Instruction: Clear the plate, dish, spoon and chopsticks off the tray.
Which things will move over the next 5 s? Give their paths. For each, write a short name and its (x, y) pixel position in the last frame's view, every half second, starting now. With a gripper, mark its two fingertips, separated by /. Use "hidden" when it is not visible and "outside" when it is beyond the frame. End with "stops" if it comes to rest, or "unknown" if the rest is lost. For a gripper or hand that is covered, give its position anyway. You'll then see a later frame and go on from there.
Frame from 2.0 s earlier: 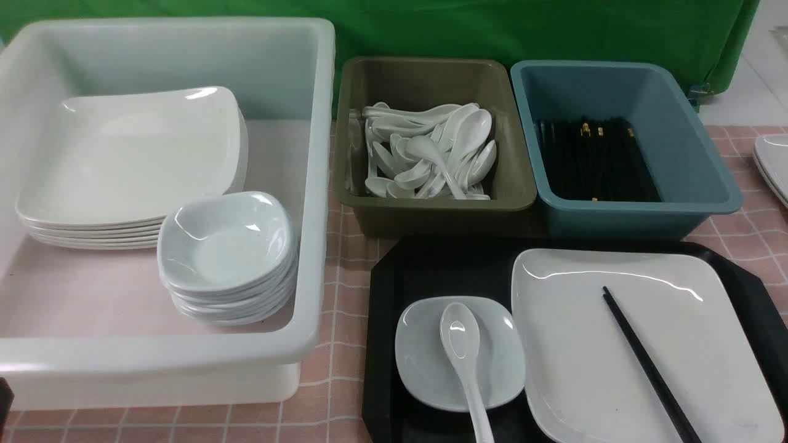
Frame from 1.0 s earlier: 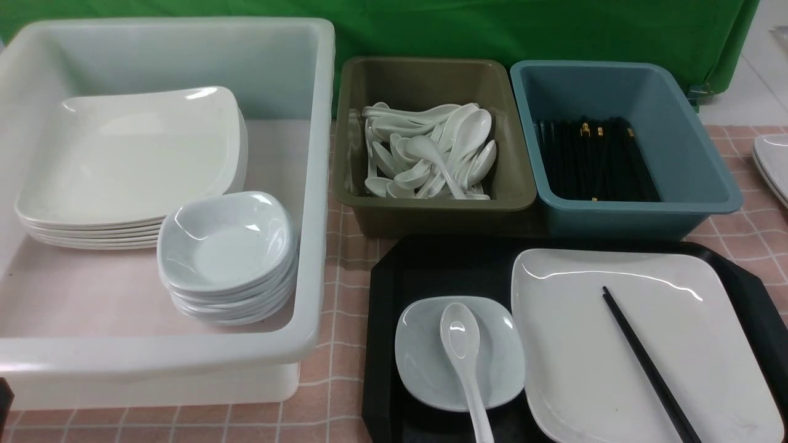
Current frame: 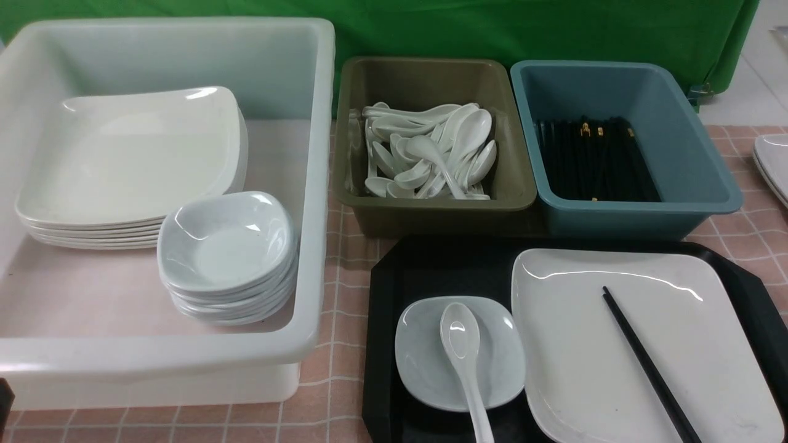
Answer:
black chopsticks: (656, 374) (656, 374) (656, 374) (656, 374) (652, 264) (642, 118) (610, 101) (592, 144) (587, 161) stops
robot's left gripper: outside outside outside outside outside outside outside outside outside outside (9, 350)/(9, 350)
robot's right gripper: outside outside (713, 427)/(763, 422) (648, 424)/(692, 408) (673, 408)/(689, 402) (628, 114)/(646, 111) (595, 82)/(611, 83) (611, 160)/(635, 161) (710, 240)/(714, 239) outside outside

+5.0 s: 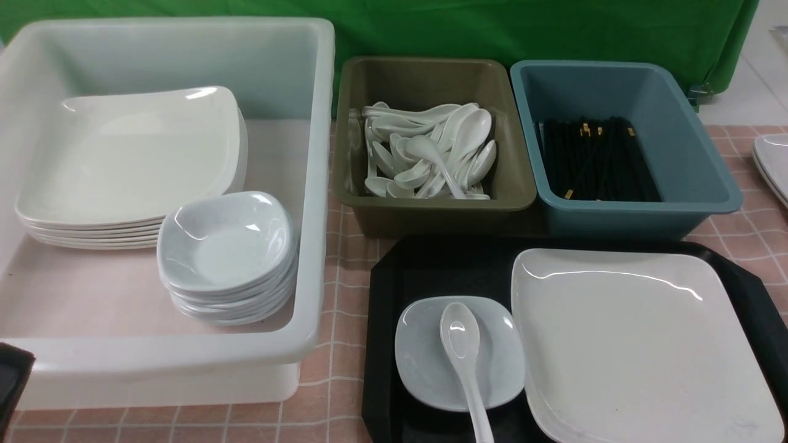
white soup spoon: (467, 367) (467, 367) (467, 367) (467, 367) (467, 368) (470, 365) (469, 287) (440, 113) (442, 109) (449, 139) (449, 139)
robot's left gripper: (9, 358)/(9, 357) (78, 262)/(78, 262) (403, 411)/(405, 411) (477, 371)/(499, 377) (454, 366)/(490, 379) (456, 382)/(483, 391) (492, 276)/(507, 281) (439, 102)/(452, 101) (447, 87)/(462, 87) (408, 89)/(431, 92) (416, 221)/(416, 221)

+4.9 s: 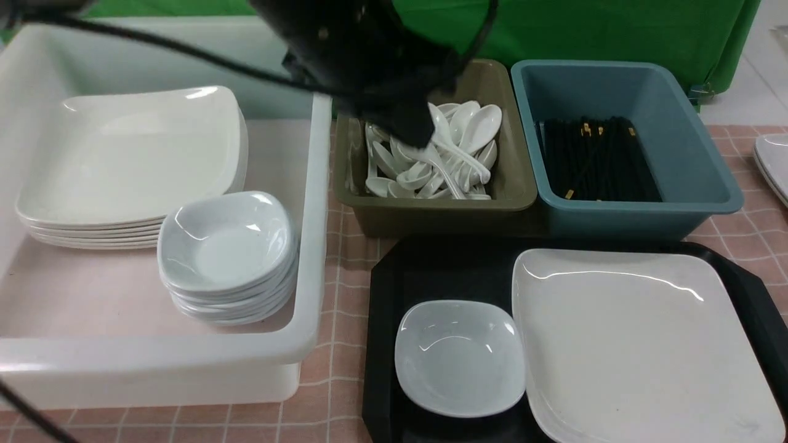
small white dish: (461, 358) hidden hidden hidden (410, 267) (181, 166) (196, 215) (225, 237) stops
robot's left gripper: (422, 132)/(422, 132) (467, 388)/(479, 402) (469, 394)/outside (476, 403)/(482, 420) (523, 258)/(524, 259) (220, 193)/(221, 193) (217, 227)/(229, 243) (204, 182)/(247, 220) (246, 257)/(248, 259) (264, 258)/(264, 258) (264, 259)/(264, 259)
robot's right gripper: outside outside outside outside outside outside outside outside outside outside (775, 416)/outside

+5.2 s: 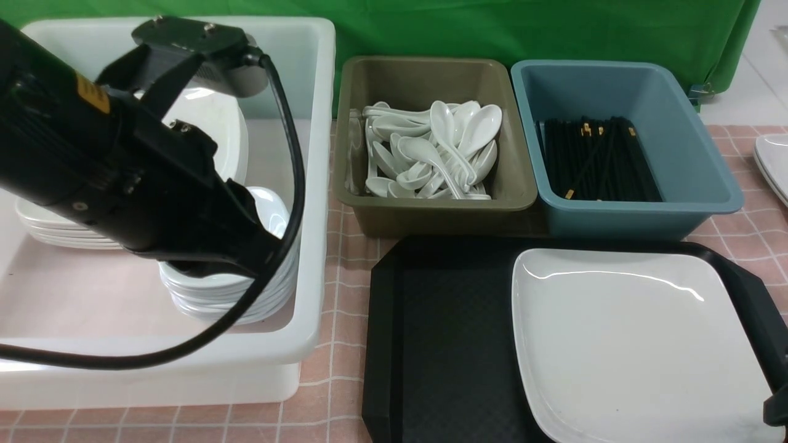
large white square plate: (642, 351) (642, 351) (639, 347) (633, 341) (665, 327) (613, 88) (383, 45) (212, 51) (103, 62) (111, 94) (115, 135)
robot's left gripper: (264, 259)/(264, 259) (265, 259)/(265, 259) (266, 259)/(267, 259) (237, 241)/(238, 241) (205, 181)/(205, 181) outside outside outside outside outside outside
robot's right gripper: (775, 413)/outside (753, 419)/outside (745, 427)/outside (749, 409)/(767, 421) outside outside (469, 21)/(475, 27) (228, 42)/(234, 48) (211, 93)/(217, 99) (204, 92)/(216, 105) (201, 97)/(216, 111)

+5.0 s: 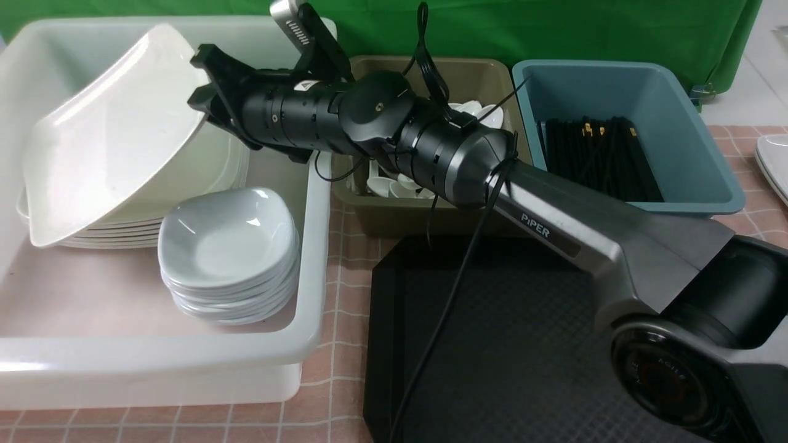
large white square plate: (116, 138) (119, 126) (121, 96) (143, 106) (165, 117) (159, 134) (129, 151) stops
robot's right gripper: (201, 96)/(216, 111) (217, 80)/(227, 88) (236, 60)/(245, 67) (247, 47)/(256, 49) (251, 41)/(261, 41) (250, 52)/(282, 50) outside outside outside outside outside

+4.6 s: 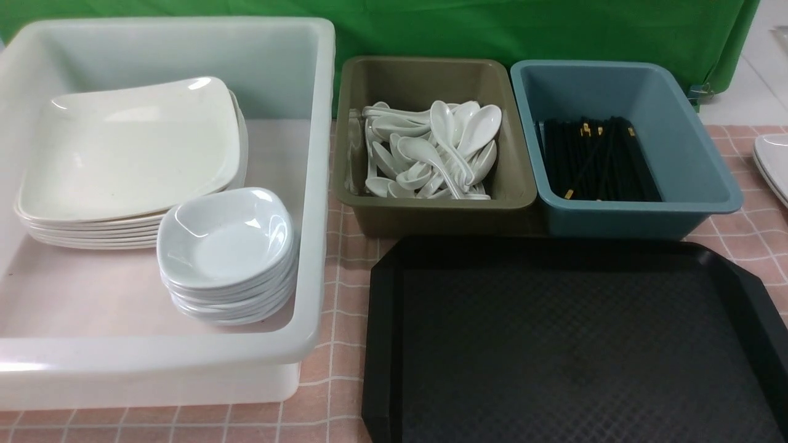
robot's left gripper: outside outside outside (100, 148)/(102, 147) (220, 264)/(222, 264) outside (137, 338)/(138, 339) (86, 327)/(88, 328) (22, 368)/(24, 368) (13, 394)/(16, 394) (8, 394)/(11, 394)

